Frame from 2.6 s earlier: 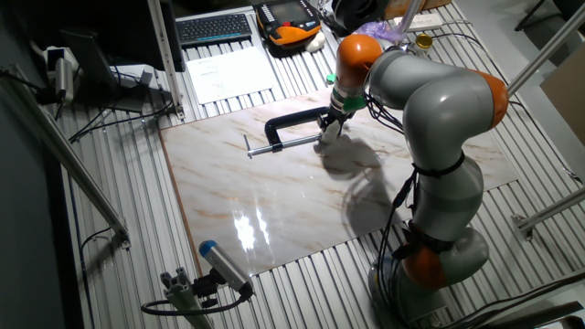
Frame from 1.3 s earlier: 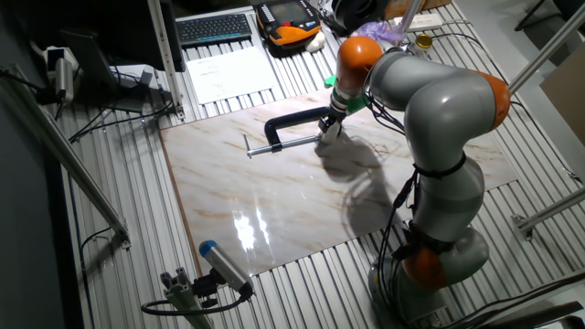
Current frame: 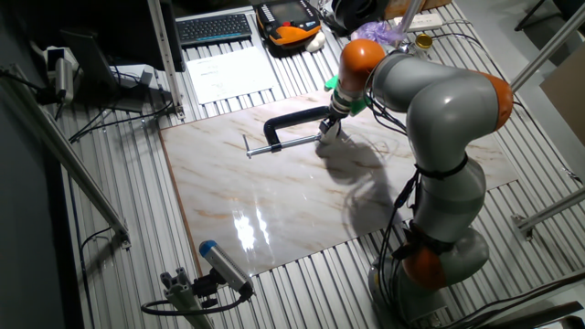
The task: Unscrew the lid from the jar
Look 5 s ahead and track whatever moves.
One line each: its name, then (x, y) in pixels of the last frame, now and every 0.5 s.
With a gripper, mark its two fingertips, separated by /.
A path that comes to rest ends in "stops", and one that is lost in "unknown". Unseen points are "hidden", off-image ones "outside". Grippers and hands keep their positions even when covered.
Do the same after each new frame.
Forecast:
gripper: (323, 130)/(334, 122) (323, 131)/(334, 122) (322, 131)/(336, 122) (320, 123)/(339, 113) (320, 120)/(340, 114) (321, 118)/(338, 116) (323, 115)/(336, 115) (326, 113)/(332, 115) (330, 112)/(330, 112) (332, 117)/(332, 117) (331, 117)/(331, 117)

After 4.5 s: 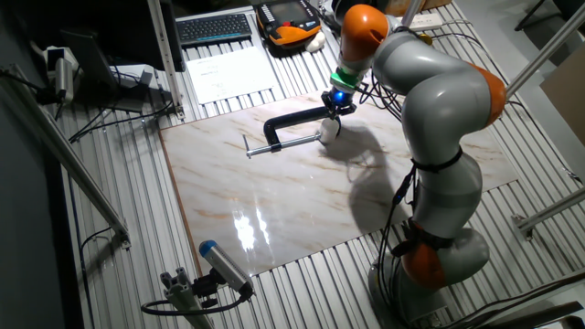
gripper: (332, 117)/(332, 117) (331, 117)/(331, 117) (331, 117)/(331, 117) (331, 117)/(331, 117) (331, 116)/(332, 118) (331, 116)/(332, 118) (330, 113)/(332, 121) (329, 108)/(334, 124) (328, 106)/(334, 126) stops

